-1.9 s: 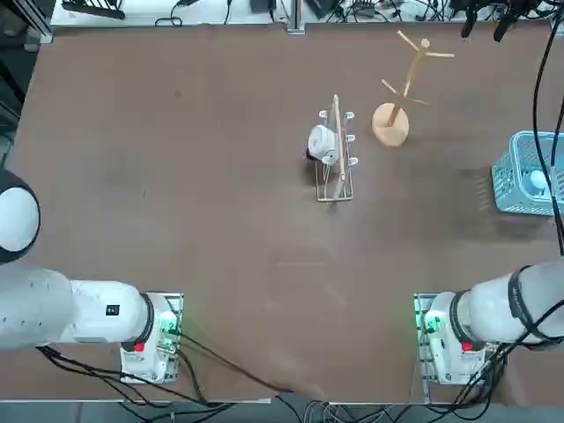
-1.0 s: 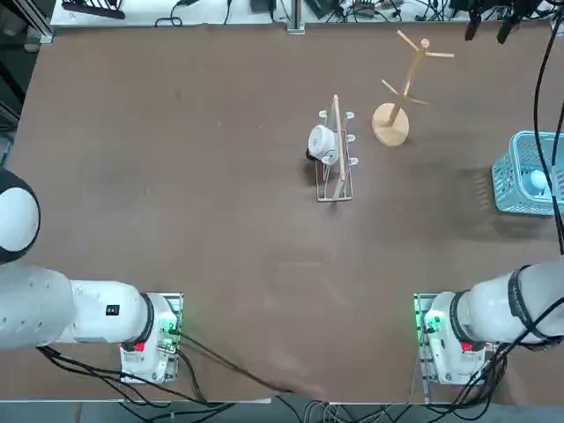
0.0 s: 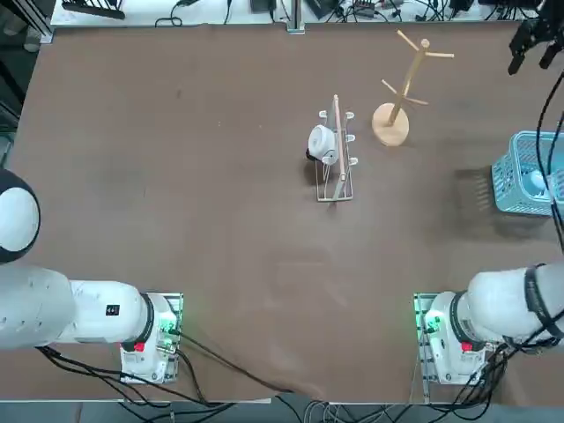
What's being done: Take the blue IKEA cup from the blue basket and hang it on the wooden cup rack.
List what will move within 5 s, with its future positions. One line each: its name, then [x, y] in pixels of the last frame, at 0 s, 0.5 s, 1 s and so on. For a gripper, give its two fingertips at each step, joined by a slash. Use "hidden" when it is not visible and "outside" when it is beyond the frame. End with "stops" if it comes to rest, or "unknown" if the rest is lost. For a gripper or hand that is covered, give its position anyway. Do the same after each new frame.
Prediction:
right gripper: [511, 73]/[543, 67] [534, 124]/[561, 115] [539, 153]/[558, 150] [539, 168]/[552, 167] [531, 177]/[541, 180] [528, 182]/[537, 185] [527, 184]/[536, 186] stops

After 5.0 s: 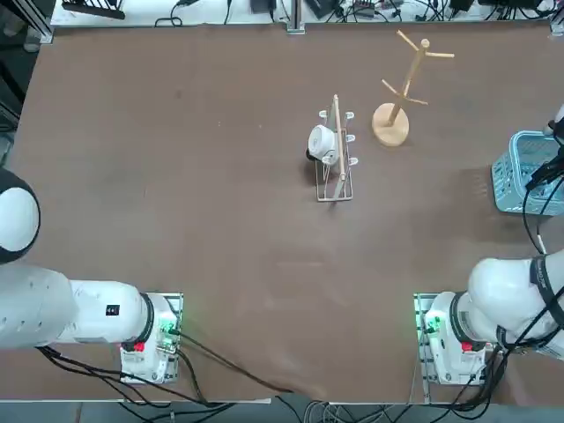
light blue cup: [535, 182] [535, 182] [537, 171] [539, 160] [551, 132] [552, 96] [532, 58] [501, 31] [479, 21] [467, 27] [463, 35]
right gripper: [528, 187]/[535, 187] [528, 187]/[535, 187] [535, 172]/[540, 174] [542, 158]/[546, 160] [555, 125]/[557, 130] [559, 88]/[559, 92] [542, 49]/[541, 51] [513, 20]/[511, 24] [491, 10]/[489, 15] [478, 17]/[477, 21] [474, 26]/[473, 28]

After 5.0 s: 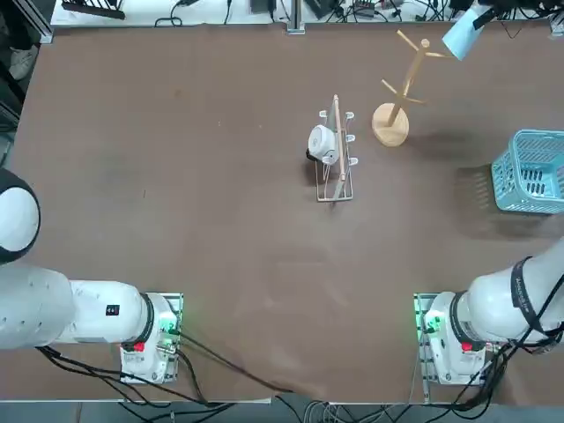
light blue cup: [463, 35] [460, 39] [457, 44] [455, 46] [453, 47] [447, 57] [447, 61] [443, 63] stops
right gripper: [474, 26]/[473, 28] [471, 30]/[470, 32] [468, 34]/[467, 36] [466, 37]/[465, 39] [463, 39]/[462, 40] [458, 40]/[459, 44] [456, 39]/[458, 44] [458, 37]/[460, 42] [465, 28]/[469, 33] [482, 19]/[493, 21] [492, 25]/[516, 23]

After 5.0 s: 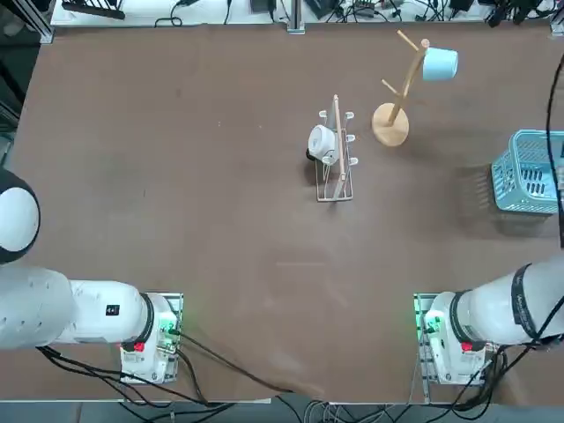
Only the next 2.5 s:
right gripper: [492, 25]/[516, 23] [503, 20]/[538, 19] stops

